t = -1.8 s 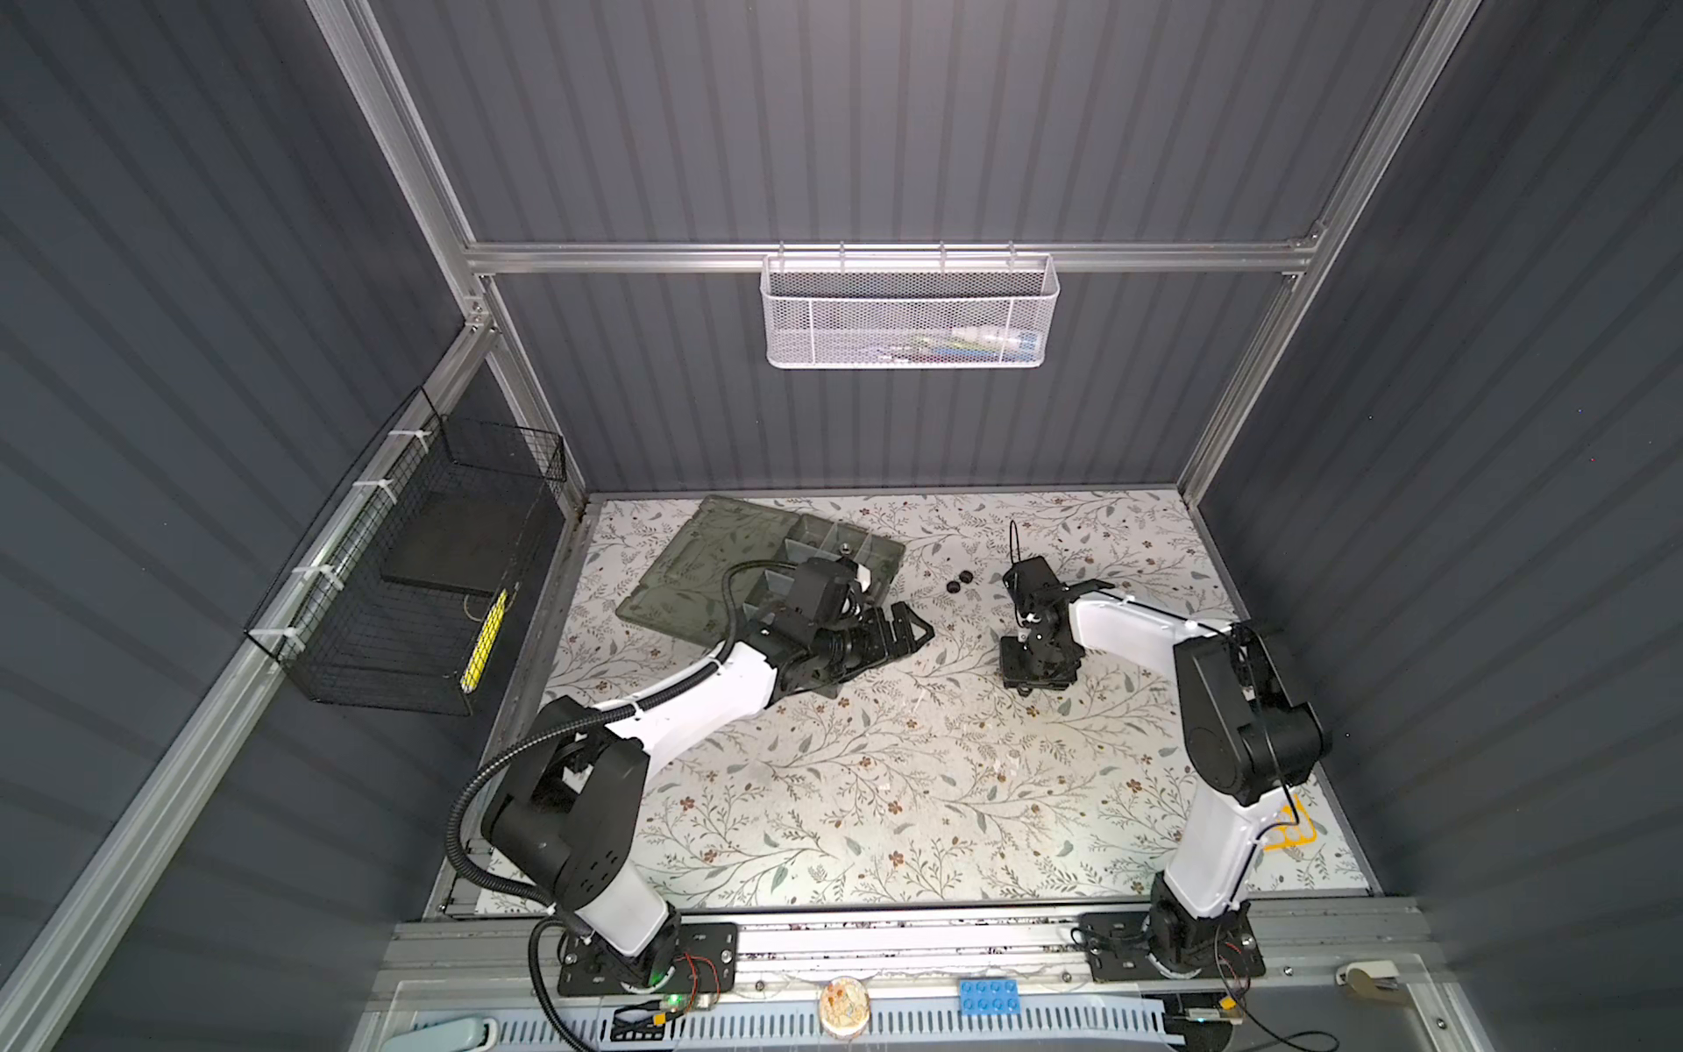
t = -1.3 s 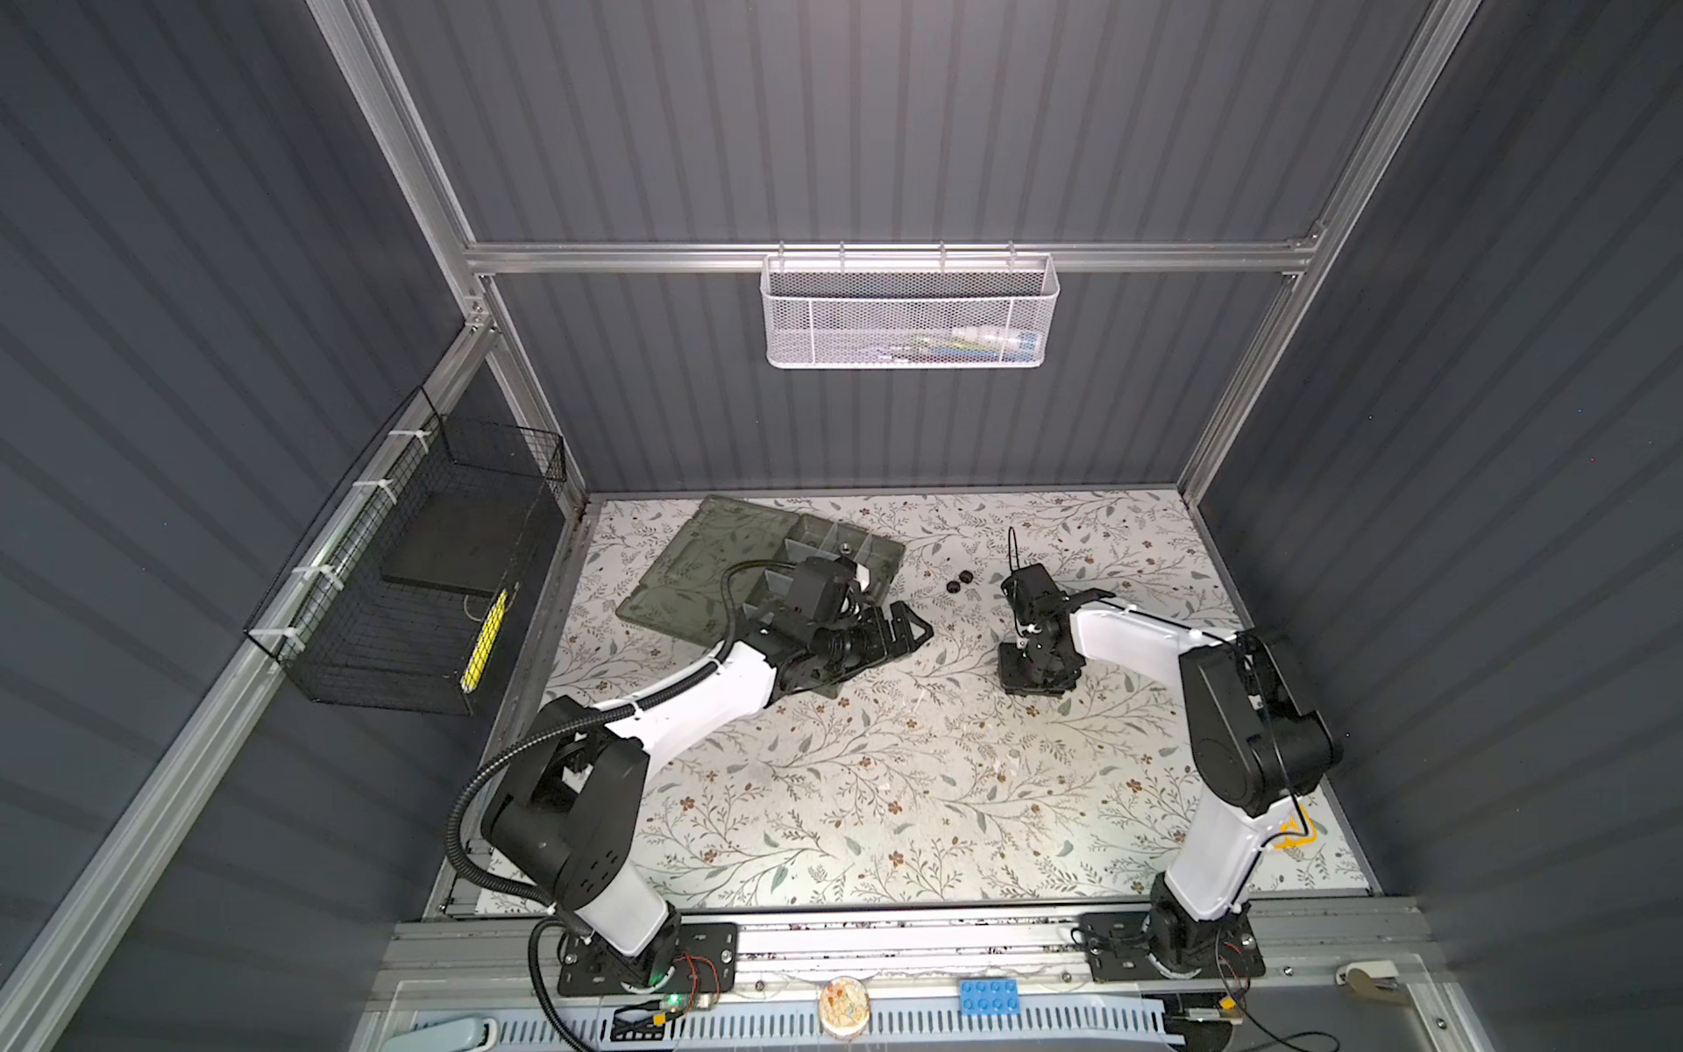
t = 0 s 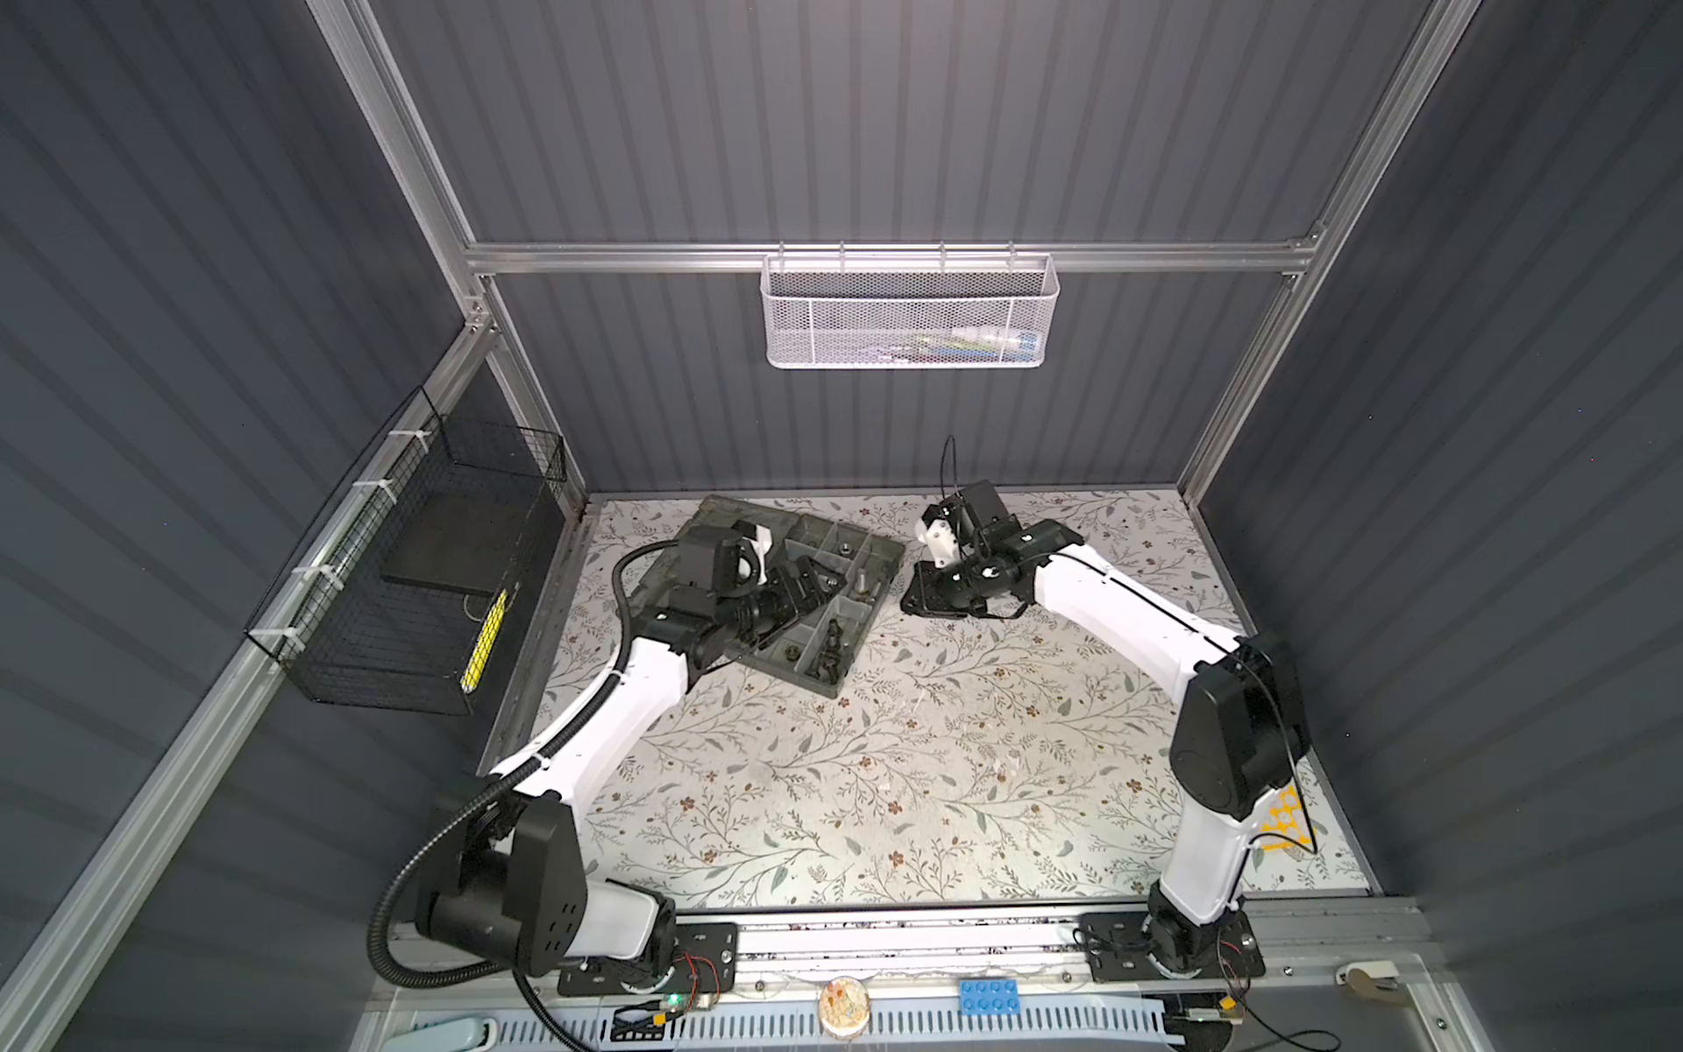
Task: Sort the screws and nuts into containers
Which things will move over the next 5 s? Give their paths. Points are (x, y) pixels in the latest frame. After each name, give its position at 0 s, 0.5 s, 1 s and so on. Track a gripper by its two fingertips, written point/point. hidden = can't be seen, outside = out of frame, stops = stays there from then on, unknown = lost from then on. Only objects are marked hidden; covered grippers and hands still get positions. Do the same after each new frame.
black nut: (907, 608) (816, 628) (794, 640) (792, 647) (794, 650) (794, 650) hidden (794, 650) stops
robot's left gripper: (802, 612)/(844, 581) (738, 637)/(768, 594) (736, 646)/(765, 602) (732, 649)/(763, 605) (721, 633)/(756, 591) (757, 628)/(798, 591) (835, 624)/(881, 597) (846, 627)/(892, 600) stops
robot's right gripper: (904, 607)/(915, 608) (808, 631)/(819, 631) (780, 642)/(792, 642) (774, 640)/(793, 641) (787, 612)/(818, 613) (882, 571)/(934, 581) (949, 566)/(996, 576) (953, 563)/(984, 566) (954, 573)/(977, 575) stops

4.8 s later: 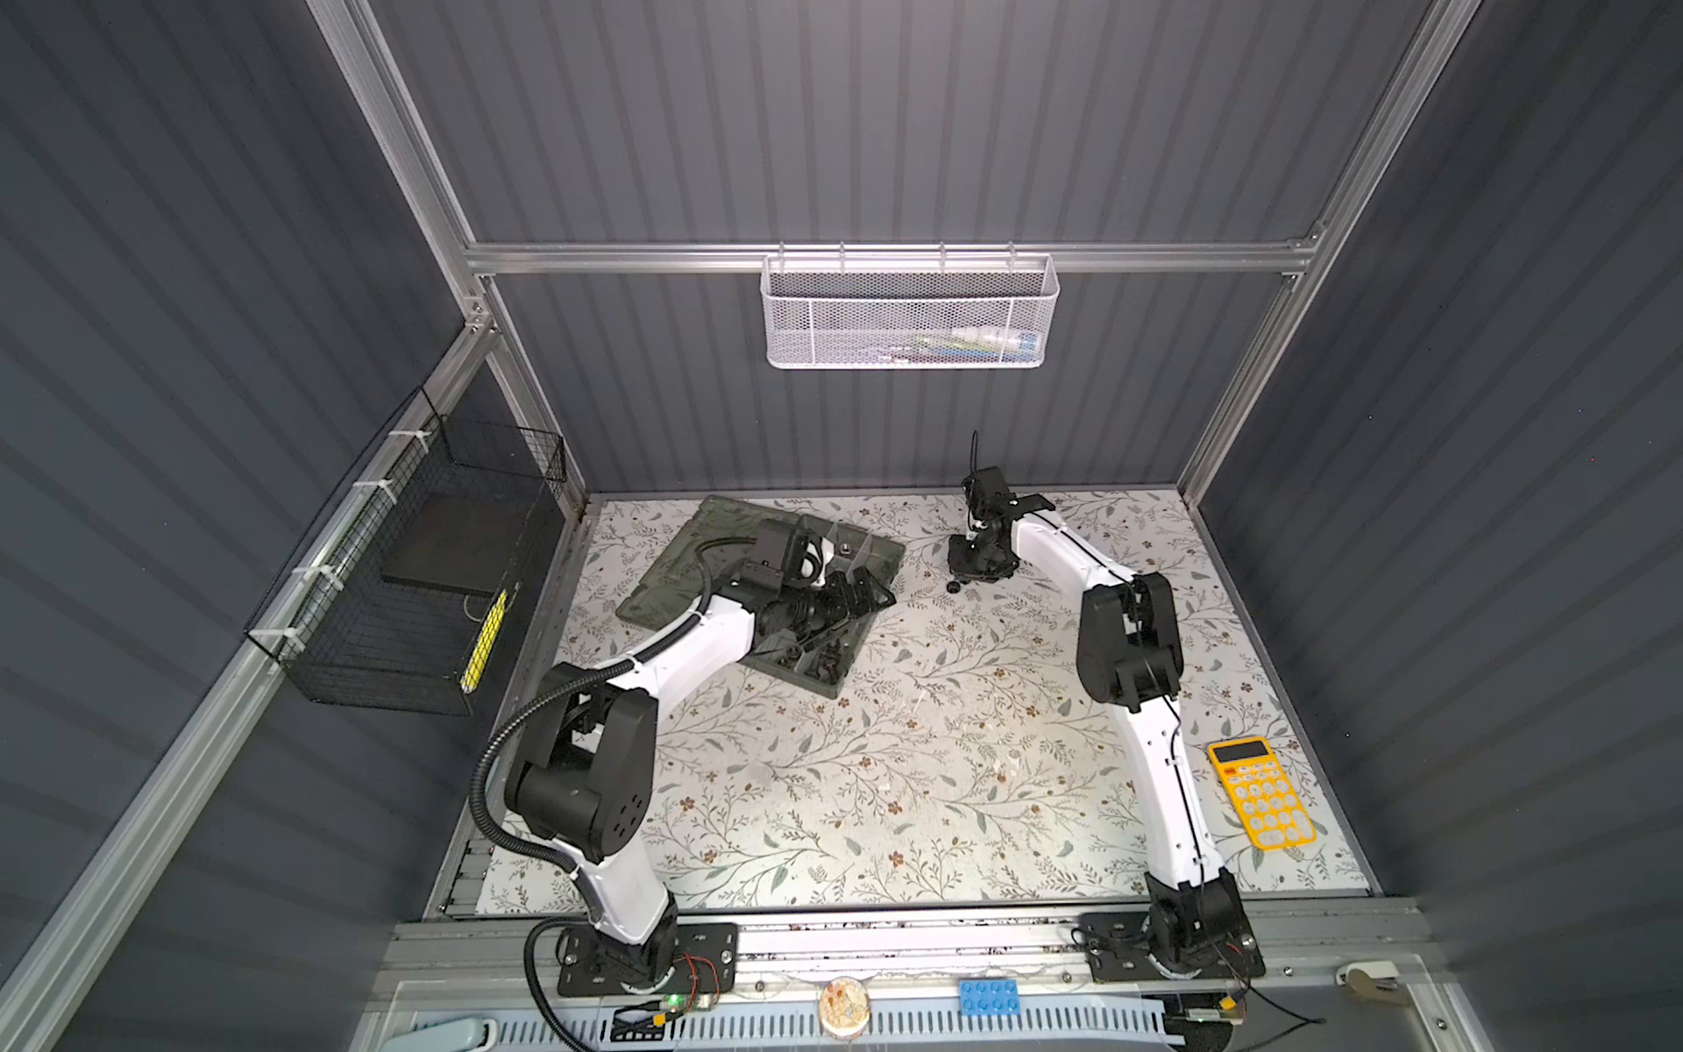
black nut: (965, 576) (965, 579) (970, 592) (936, 580) (830, 609) (786, 630) (781, 652) (781, 652) hidden hidden hidden
robot's left gripper: (850, 628)/(895, 601) (850, 628)/(895, 601) (849, 623)/(894, 596) (788, 612)/(827, 579) (747, 648)/(774, 603) (734, 647)/(757, 602) (729, 658)/(758, 614) (783, 646)/(823, 613) (818, 644)/(860, 614) stops
robot's right gripper: (954, 574)/(968, 576) (958, 577)/(966, 578) (965, 590)/(973, 591) (939, 567)/(946, 569) (822, 612)/(828, 613) (778, 628)/(784, 630) (771, 627)/(787, 630) (849, 551)/(885, 553) (947, 589)/(985, 570) (947, 597)/(976, 573) (937, 596)/(961, 577)

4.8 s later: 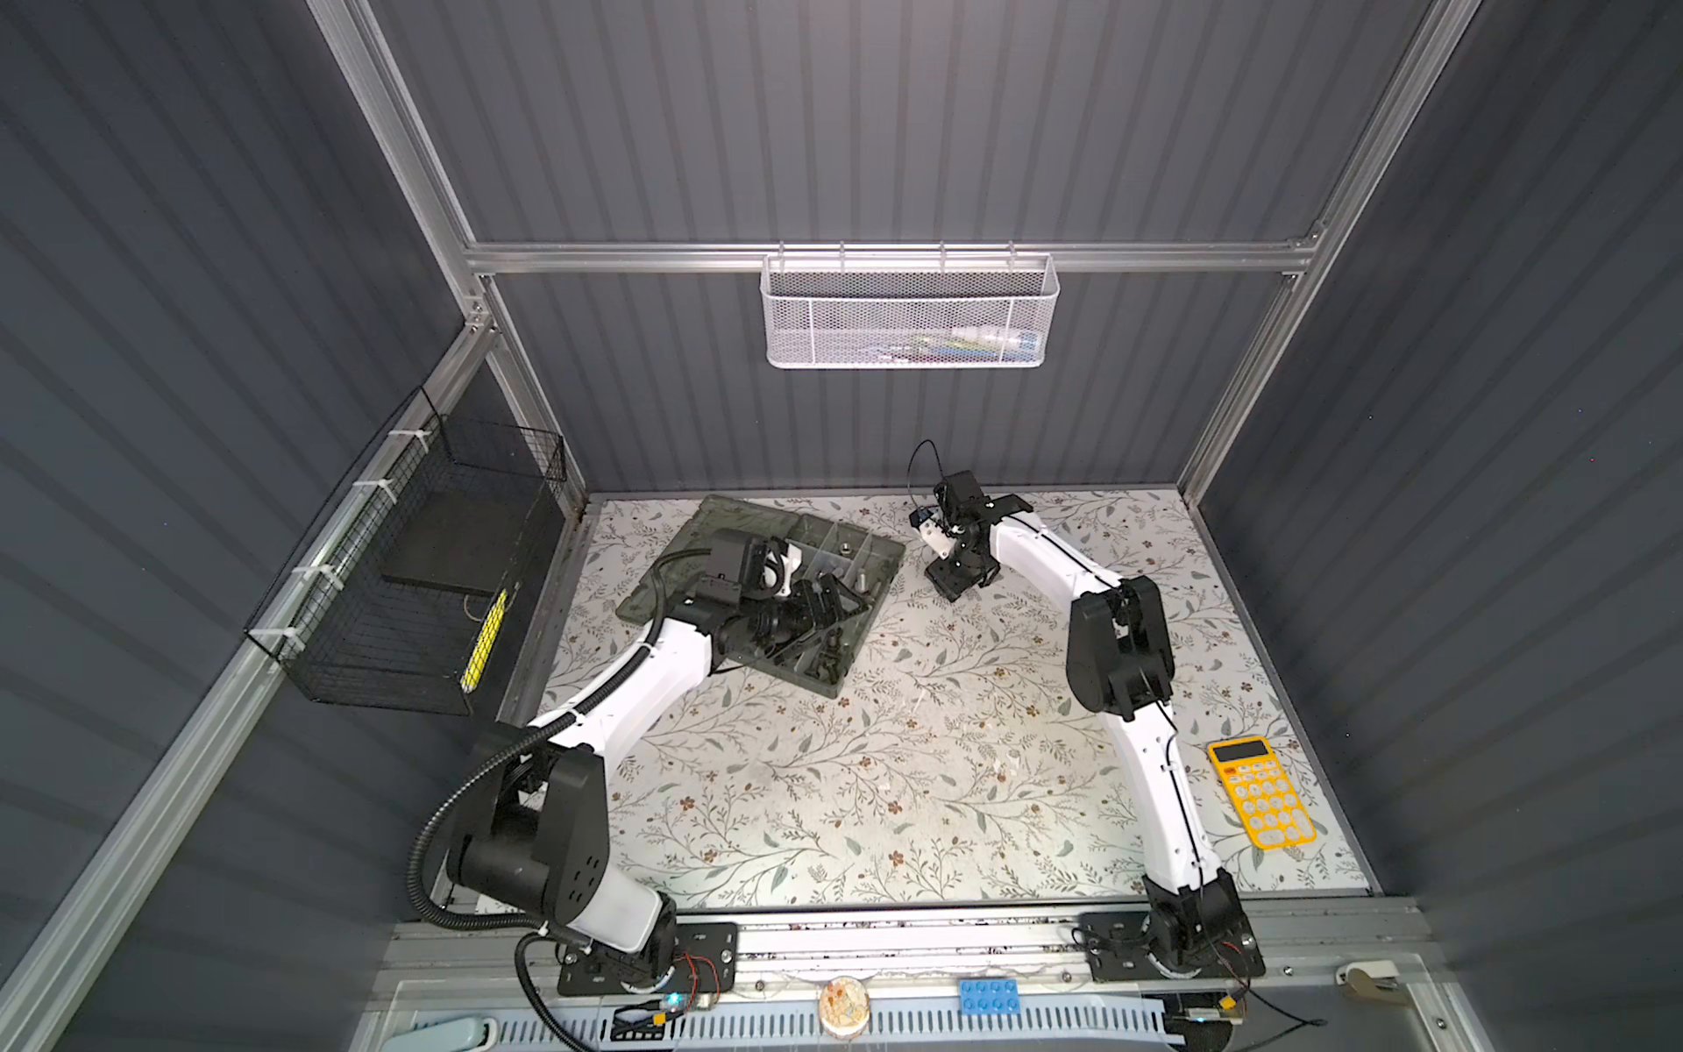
robot's left gripper: (823, 637)/(867, 608) (821, 641)/(866, 611) (819, 642)/(864, 612) (818, 640)/(864, 610) (819, 637)/(864, 607) (776, 613)/(816, 578) (742, 650)/(771, 607) (733, 652)/(757, 607) (730, 656)/(755, 612) (684, 637)/(725, 596) (611, 672)/(668, 637)
robot's right gripper: (938, 593)/(964, 572) (942, 596)/(961, 581) (943, 593)/(957, 582) (946, 594)/(953, 589) (940, 588)/(946, 585) (922, 554)/(928, 553) (823, 619)/(828, 617) (781, 655)/(787, 653) (774, 644)/(788, 641) (826, 605)/(872, 598) (1067, 595)/(1120, 626)

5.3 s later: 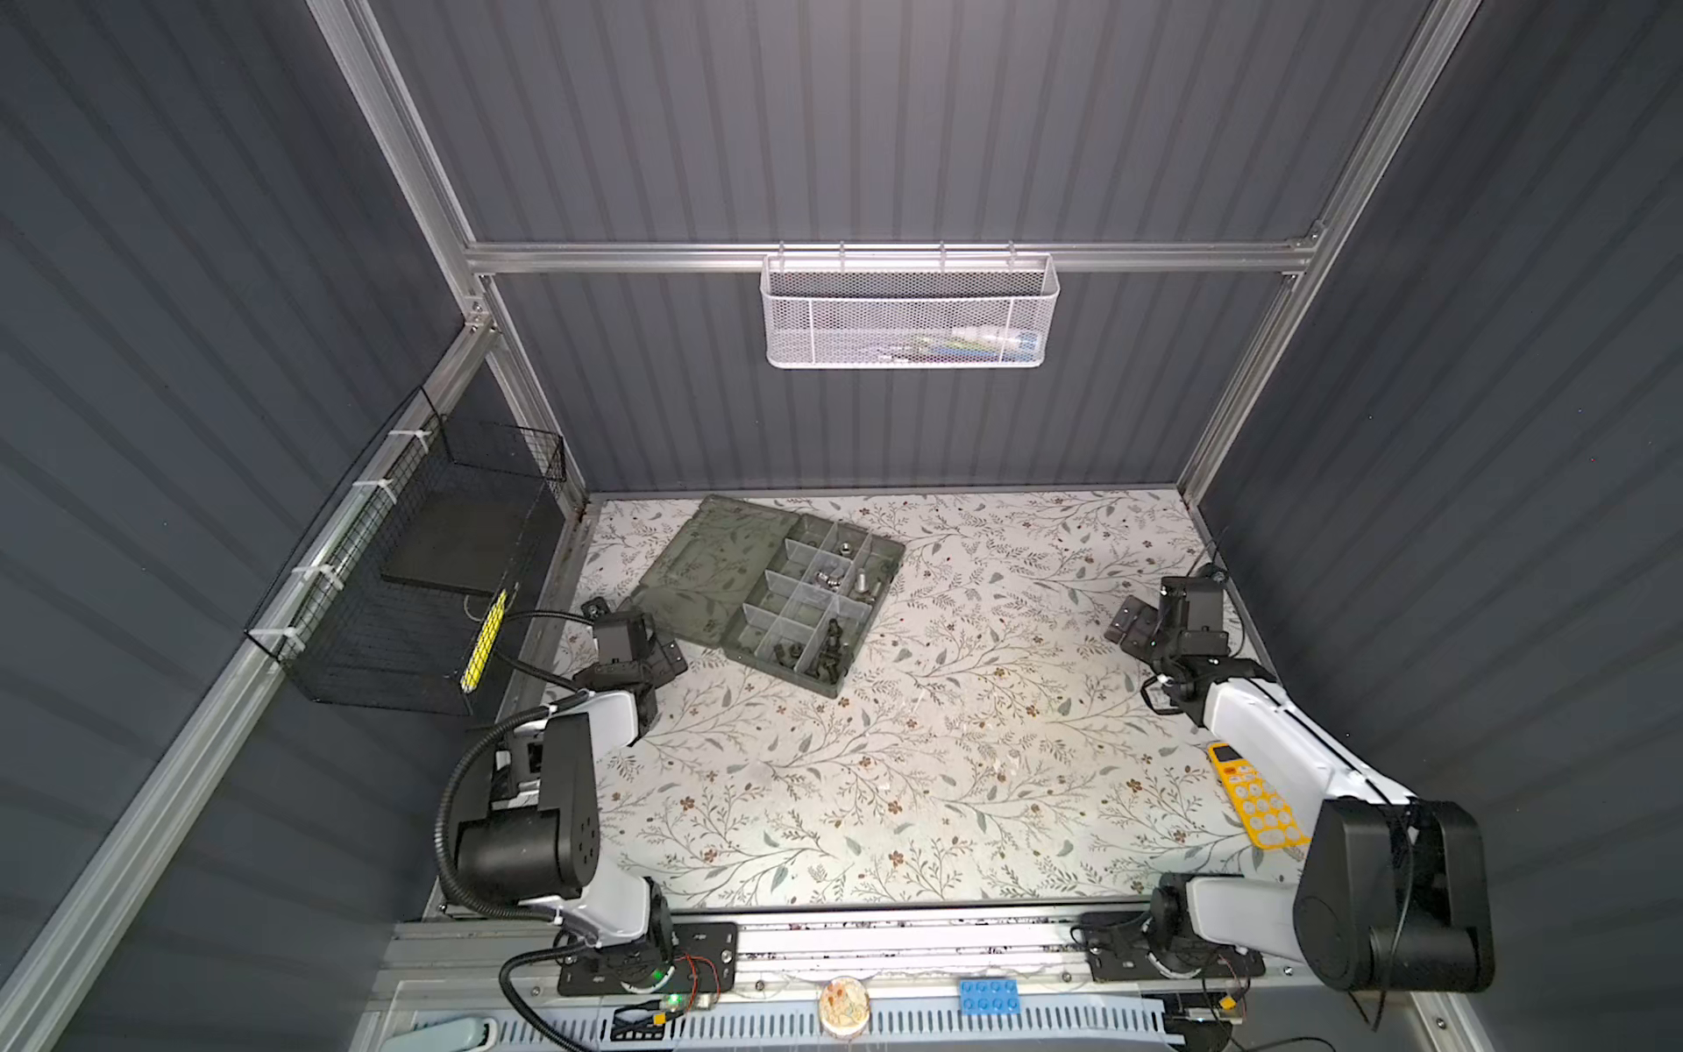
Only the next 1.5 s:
robot's left gripper: (603, 675)/(661, 646) (610, 666)/(669, 641) (642, 643)/(702, 633) (657, 638)/(718, 635)

